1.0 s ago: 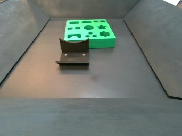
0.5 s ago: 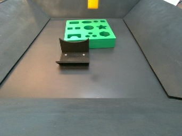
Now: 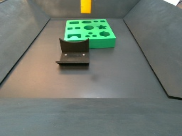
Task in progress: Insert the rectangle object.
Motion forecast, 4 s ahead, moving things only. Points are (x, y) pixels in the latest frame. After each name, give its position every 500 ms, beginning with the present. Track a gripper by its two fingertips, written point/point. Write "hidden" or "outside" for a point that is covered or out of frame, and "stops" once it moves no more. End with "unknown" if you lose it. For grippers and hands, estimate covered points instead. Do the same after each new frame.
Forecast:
yellow rectangular block: (86, 1) (82, 1) (77, 2) (72, 4) (70, 8) (74, 9) (73, 11) (75, 14) (78, 15)
robot gripper: outside outside outside outside outside (68, 1)/(80, 1) (67, 4)/(79, 4) (69, 7)/(81, 7) (72, 8)/(84, 8)

